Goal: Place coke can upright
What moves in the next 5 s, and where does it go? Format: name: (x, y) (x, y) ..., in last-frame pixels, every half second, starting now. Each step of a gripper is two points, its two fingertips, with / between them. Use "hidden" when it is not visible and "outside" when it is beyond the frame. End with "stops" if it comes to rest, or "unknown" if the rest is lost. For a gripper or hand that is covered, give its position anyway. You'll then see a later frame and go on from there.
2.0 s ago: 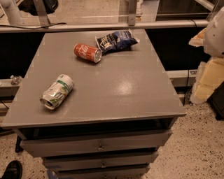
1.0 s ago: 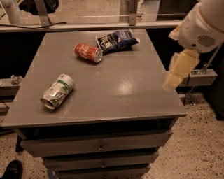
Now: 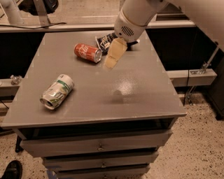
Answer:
red coke can: (88, 53) (88, 53) (88, 53) (88, 53) (88, 53) (88, 53) (88, 53) (88, 53) (88, 53) (90, 50) (94, 44)
robot gripper: (106, 69)/(118, 29) (103, 67)/(115, 29) (93, 63)/(107, 28) (83, 58)/(99, 25) (75, 57)/(93, 26) (71, 59)/(90, 28) (72, 63)/(90, 32) (75, 64)/(90, 37) (79, 62)/(89, 43) (81, 56)/(88, 44) (84, 50)/(91, 38)

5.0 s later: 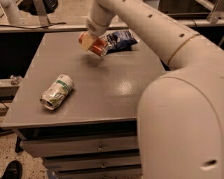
red coke can: (94, 44) (99, 40) (102, 38) (104, 37) (106, 36) (110, 42) (115, 49) (118, 53) (119, 56) stops
robot gripper: (84, 50)/(91, 38) (88, 44)/(95, 34) (91, 40)/(97, 31) (93, 38)/(99, 29) (96, 36)/(101, 28) (100, 41)/(105, 33) (105, 48)/(110, 40) (108, 52)/(113, 44) (109, 54)/(115, 46) (109, 55)/(117, 46) (112, 60)/(127, 46)

